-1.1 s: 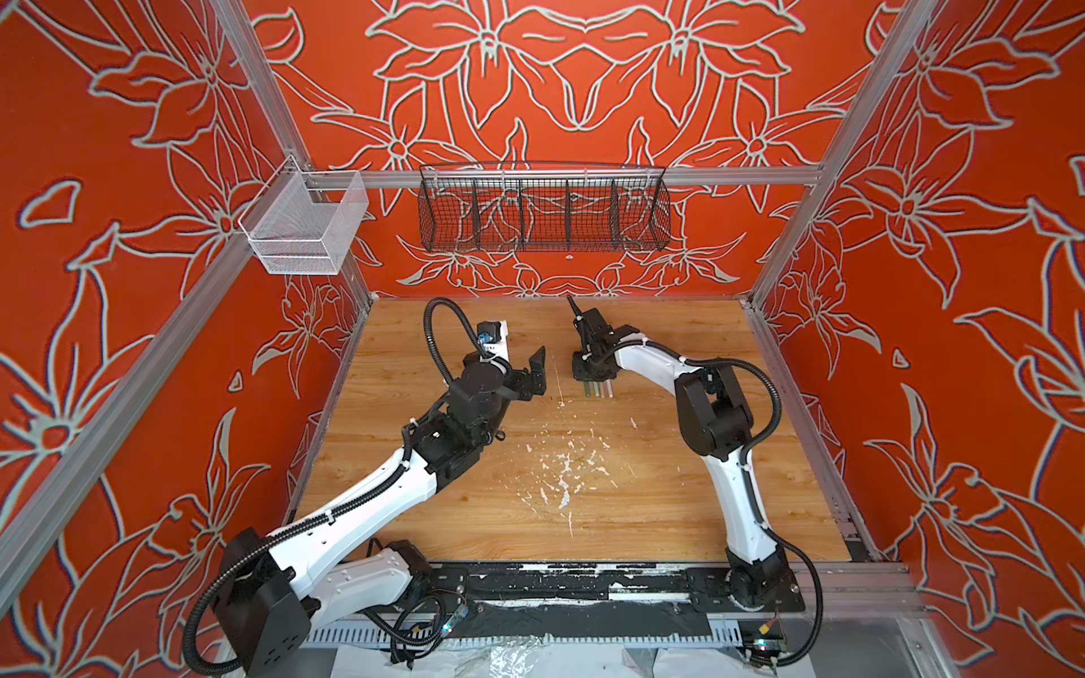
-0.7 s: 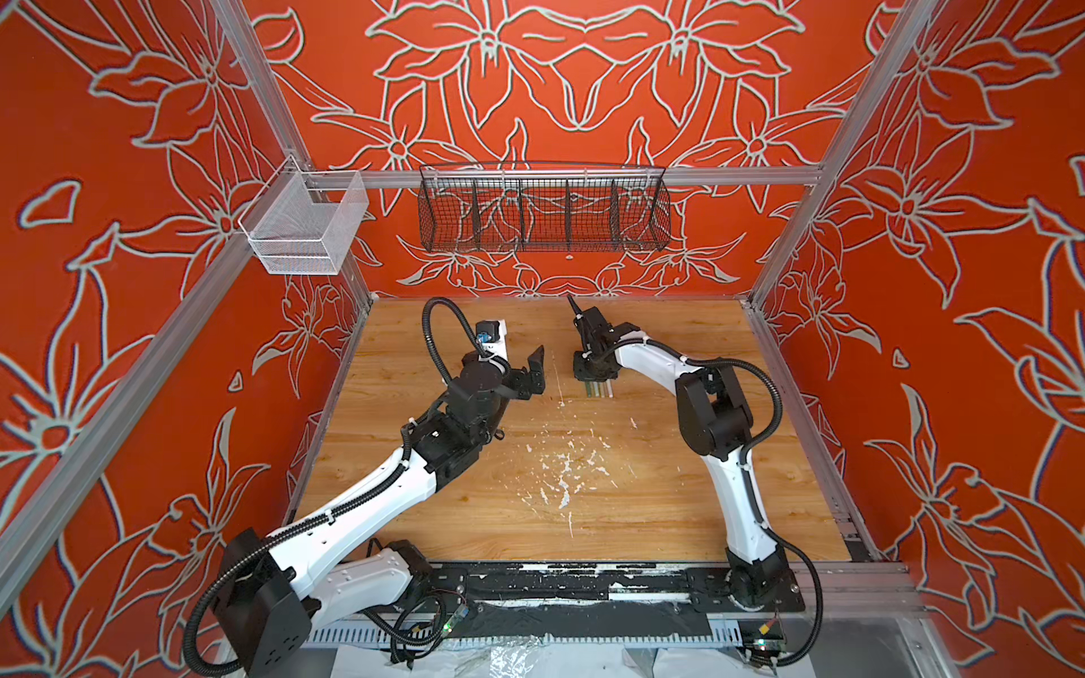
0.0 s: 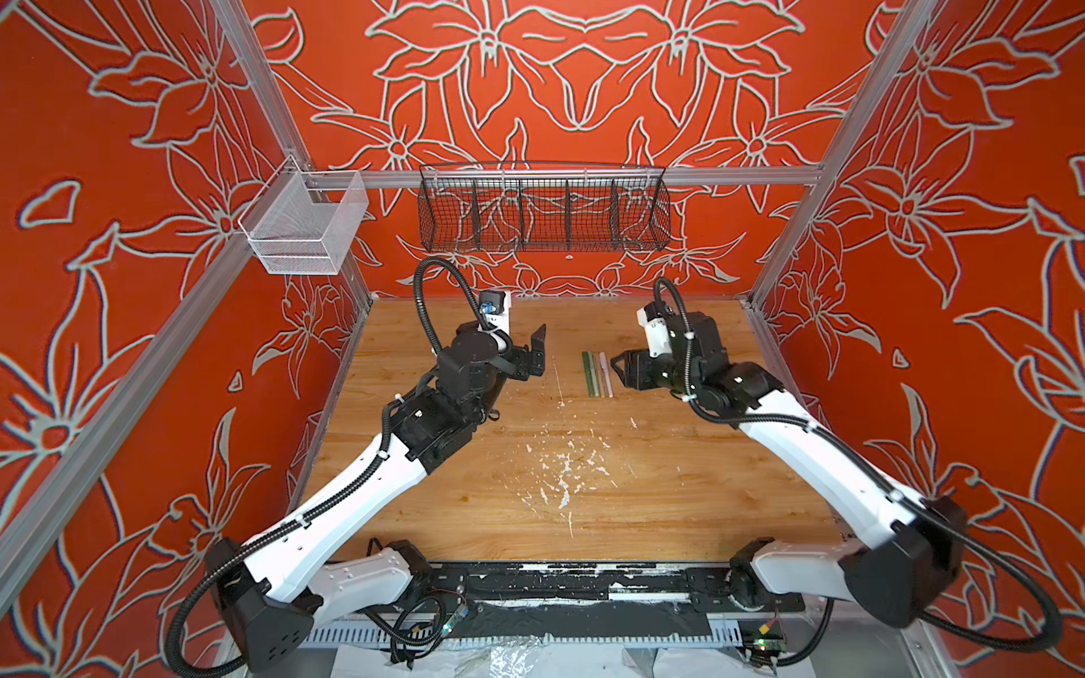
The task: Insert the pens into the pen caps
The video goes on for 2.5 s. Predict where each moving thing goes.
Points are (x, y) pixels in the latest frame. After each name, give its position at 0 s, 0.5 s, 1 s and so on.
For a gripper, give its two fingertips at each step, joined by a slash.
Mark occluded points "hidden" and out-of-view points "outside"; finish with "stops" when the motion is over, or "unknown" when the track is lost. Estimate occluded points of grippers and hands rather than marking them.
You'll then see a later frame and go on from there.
left gripper: (544, 325)/(541, 342) (496, 408)/(497, 422) (450, 411)/(458, 421) (456, 393)/(458, 405) stops
right gripper: (612, 361)/(617, 373) (646, 398)/(649, 415) (650, 398)/(653, 413) (665, 411)/(669, 423) (685, 394)/(682, 409) (685, 393)/(683, 408)

